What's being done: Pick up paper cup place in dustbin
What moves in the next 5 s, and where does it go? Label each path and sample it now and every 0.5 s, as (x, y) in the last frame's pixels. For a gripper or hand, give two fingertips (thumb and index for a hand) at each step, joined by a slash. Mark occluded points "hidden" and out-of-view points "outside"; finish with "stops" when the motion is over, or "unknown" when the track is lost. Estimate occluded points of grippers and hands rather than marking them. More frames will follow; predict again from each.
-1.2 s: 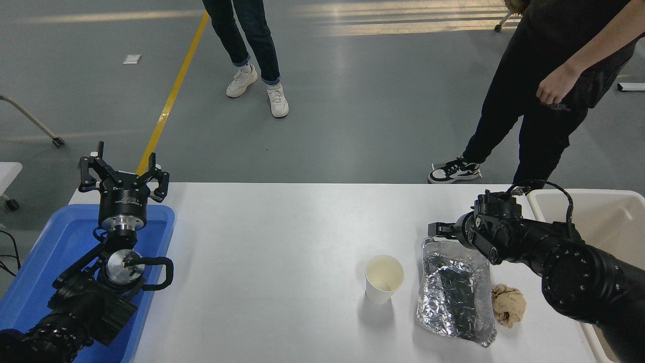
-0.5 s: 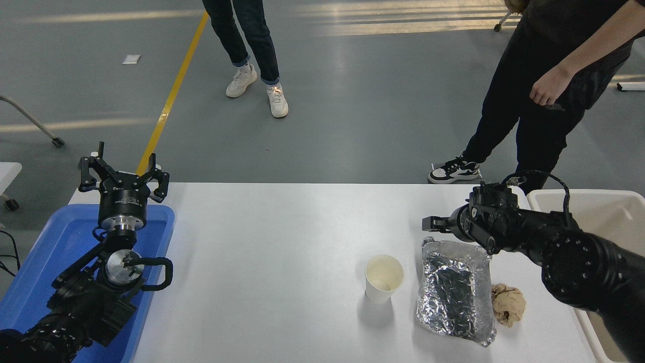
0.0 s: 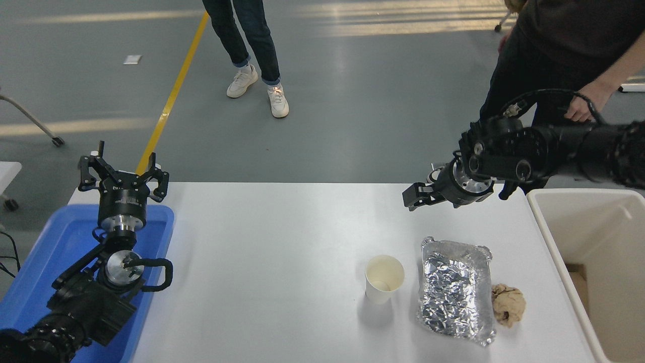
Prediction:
white paper cup: (384, 278) (384, 278) (384, 278) (384, 278) (384, 278) (384, 278) (397, 271) (413, 261) (440, 190) (482, 171) hidden
human hand on the left: (503, 50)/(501, 56) (493, 62)/(487, 66) (483, 61)/(475, 66) (471, 60)/(461, 67) (484, 74)/(474, 74) (594, 3)/(603, 10) outside (514, 20)/(509, 29) outside outside outside
human hand on the right: (567, 114)/(572, 120) outside outside outside outside (530, 99)/(541, 107) (572, 99)/(579, 107) (614, 87)/(618, 95) outside outside outside
robot's right gripper: (416, 210)/(457, 207) (440, 238)/(489, 232) (468, 243)/(524, 236) (444, 207)/(494, 199) (398, 229)/(441, 224) (390, 268)/(427, 265) (412, 278)/(412, 278) (426, 267)/(426, 267) (457, 199)/(457, 199) (528, 172)/(528, 172) outside

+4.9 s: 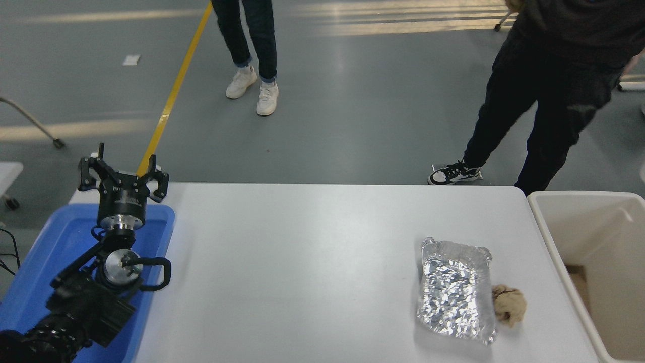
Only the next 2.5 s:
robot's right gripper: outside outside outside (602, 258)/(640, 290) (602, 188)/outside (477, 193)/(526, 201)

